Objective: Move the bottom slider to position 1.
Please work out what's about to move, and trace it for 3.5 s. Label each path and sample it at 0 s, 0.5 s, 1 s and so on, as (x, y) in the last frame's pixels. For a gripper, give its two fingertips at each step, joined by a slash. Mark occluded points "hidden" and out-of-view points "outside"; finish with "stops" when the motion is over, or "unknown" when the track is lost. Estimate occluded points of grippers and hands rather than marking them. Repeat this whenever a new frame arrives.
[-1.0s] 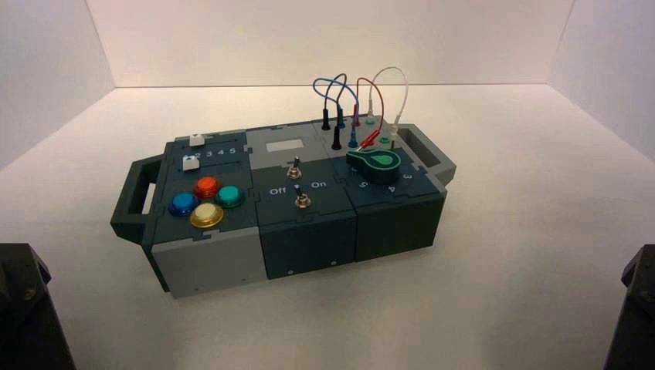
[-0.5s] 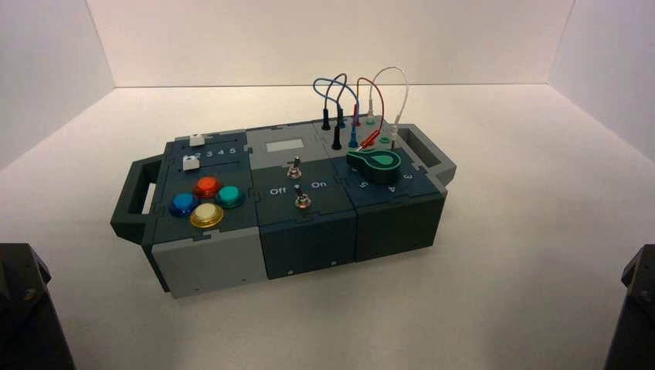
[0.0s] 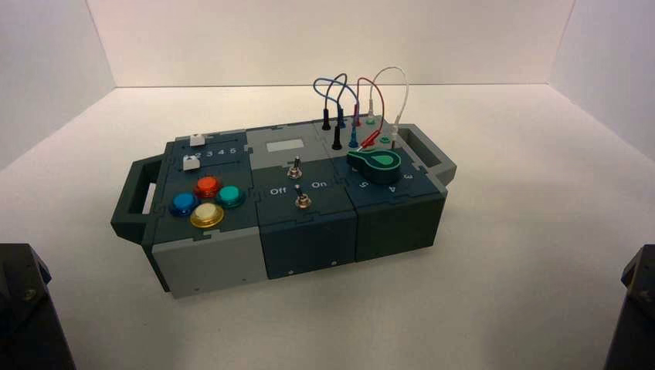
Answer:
robot's left gripper: outside (64, 2)/(64, 2) (73, 59)/(73, 59) (77, 83)/(78, 83) (78, 85)/(78, 85) stops
robot's right gripper: outside (412, 22)/(413, 22) (326, 84)/(326, 84) (266, 109)/(266, 109) (239, 139)/(239, 139) (213, 161)/(213, 161) (206, 160)/(207, 160) (191, 169)/(191, 169)

